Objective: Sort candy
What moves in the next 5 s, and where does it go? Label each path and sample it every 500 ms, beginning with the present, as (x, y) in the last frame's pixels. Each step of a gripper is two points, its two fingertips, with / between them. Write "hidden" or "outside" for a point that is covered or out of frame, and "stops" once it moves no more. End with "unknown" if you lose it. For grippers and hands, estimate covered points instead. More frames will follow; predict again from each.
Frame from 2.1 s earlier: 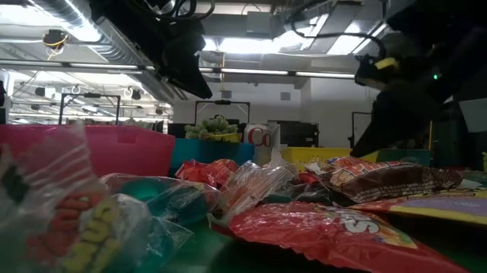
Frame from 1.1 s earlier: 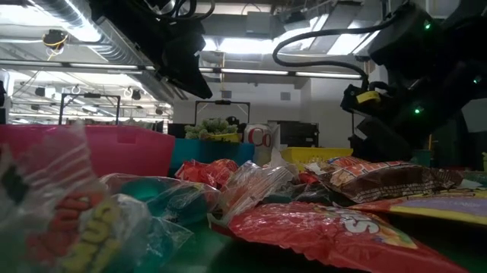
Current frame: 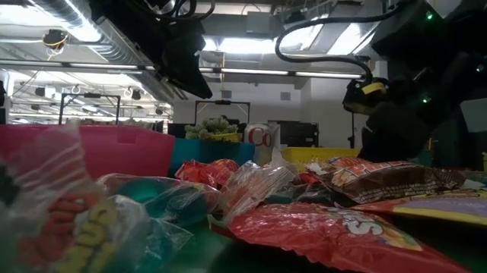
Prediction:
thin white candy packet: hidden (314, 126) (313, 99) (316, 116) hidden hidden hidden hidden hidden hidden hidden
robot's left gripper: (207, 96)/(210, 95) (208, 96)/(211, 95) (210, 94)/(213, 93) (215, 85)/(217, 83) stops
robot's right gripper: (343, 183)/(344, 183) (334, 125)/(332, 130) (326, 100)/(329, 97) (327, 118)/(330, 116) (327, 123)/(331, 119) (321, 120)/(325, 119) (330, 84)/(316, 96) (387, 72)/(343, 87) (379, 105)/(331, 115) (377, 162)/(331, 160) (363, 164)/(343, 163)

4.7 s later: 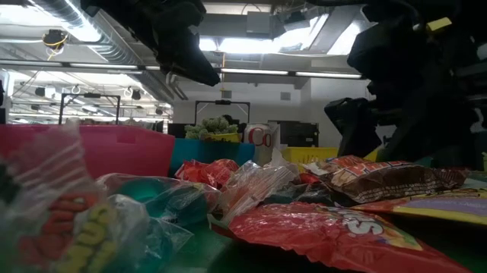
white and red candy bar: (339, 165) (331, 161) (348, 139) (364, 118) (379, 105) (387, 127) hidden hidden hidden hidden hidden
robot's right gripper: (373, 165)/(335, 162) (359, 164)/(349, 163) (357, 114)/(357, 114) (368, 76)/(368, 76) (390, 97)/(390, 97) (394, 119)/(394, 119) (393, 121)/(396, 120) (392, 123)/(395, 125) (411, 102)/(408, 114) (439, 109)/(428, 119) (473, 159)/(459, 160)

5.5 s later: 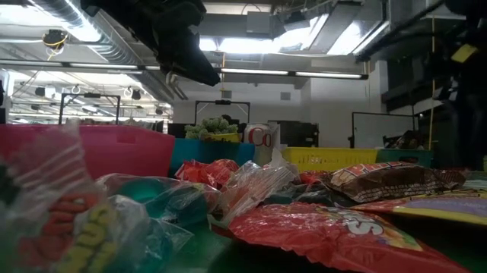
green candy in clear wrapper: hidden hidden hidden (408, 134) (338, 92) (279, 59) (256, 25) (253, 18) (252, 18) (203, 44) (130, 82)
robot's left gripper: (216, 82)/(219, 80) (216, 82)/(219, 80) (216, 82)/(219, 80) (216, 82)/(219, 80) (216, 79)/(218, 76) (234, 38)/(233, 28) (240, 28)/(240, 15) (244, 14)/(243, 6) (243, 11)/(243, 11) (224, 24)/(224, 24) (119, 71)/(119, 71)
robot's right gripper: (470, 154)/(458, 151) outside/(479, 185) (482, 188)/(480, 186) (423, 134)/(422, 134) (353, 106)/(353, 106) (283, 70)/(283, 70) (257, 35)/(257, 35) (256, 34)/(256, 35) (256, 34)/(256, 35) (260, 25)/(257, 38) (304, 70)/(295, 83)

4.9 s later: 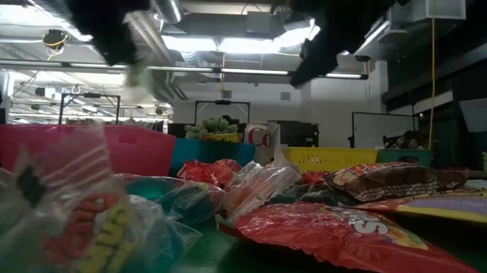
green candy in clear wrapper: (137, 78) (102, 98) hidden hidden hidden hidden hidden hidden hidden hidden hidden
red candy packet: hidden hidden hidden hidden hidden hidden (72, 197) (196, 126) (271, 83) (290, 71) (295, 83)
robot's left gripper: (137, 62)/(137, 62) (105, 83)/(105, 82) (142, 61)/(138, 46) outside outside outside outside (182, 113)/(182, 113) (264, 92)/(264, 91) (281, 71)/(281, 71) (281, 74)/(282, 71)
robot's right gripper: (297, 63)/(290, 78) (304, 70)/(296, 84) (304, 70)/(296, 84) (306, 72)/(297, 85) (306, 72)/(297, 85) (305, 72)/(297, 85) (305, 71)/(297, 85) (311, 63)/(297, 79) (308, 53)/(285, 61) (309, 56)/(285, 60) (291, 65)/(290, 65)

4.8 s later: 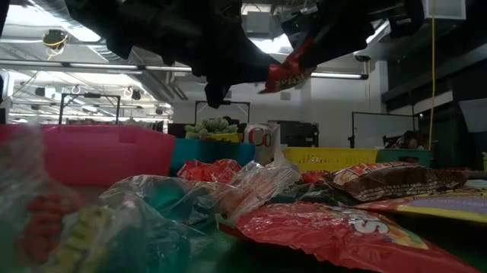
red candy packet: (289, 72) (304, 99) (320, 125) (323, 144) (323, 155) stops
small red wrapped candy: (224, 171) (224, 171) (224, 171) (224, 171) (224, 171) (224, 171) (223, 171) (226, 172) (245, 149) (278, 108) (285, 82)
robot's left gripper: (281, 72)/(281, 72) (280, 79)/(283, 67) (279, 82)/(282, 70) (269, 98)/(271, 77) (221, 139)/(225, 111) (226, 140)/(233, 118) (221, 174)/(229, 159) (222, 184)/(226, 176) (237, 155)/(237, 155) (275, 103)/(275, 103) (281, 77)/(281, 77)
robot's right gripper: (297, 61)/(289, 62) (300, 84)/(299, 84) (322, 119)/(321, 119) (324, 120)/(319, 119) (325, 120)/(318, 119) (325, 120)/(318, 119) (319, 117)/(313, 117) (317, 116)/(311, 116) (320, 110)/(312, 114) (319, 80)/(310, 88) (355, 31)/(336, 49)

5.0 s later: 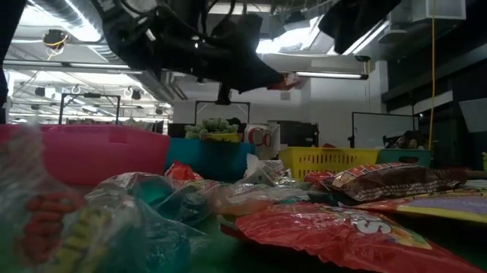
small red wrapped candy: (285, 82) (321, 104) hidden hidden hidden hidden hidden hidden hidden hidden hidden
round brown candy in clear wrapper: hidden hidden hidden hidden hidden hidden hidden hidden hidden (309, 43) (294, 22)
robot's left gripper: (281, 77)/(281, 77) (316, 100)/(316, 100) (311, 114)/(317, 112) (301, 64)/(308, 60) (267, 7)/outside outside outside outside outside outside outside
robot's right gripper: (355, 31)/(336, 49) (448, 27)/(412, 52) outside outside outside outside outside outside outside (336, 66)/(334, 67) (284, 4)/(282, 7)

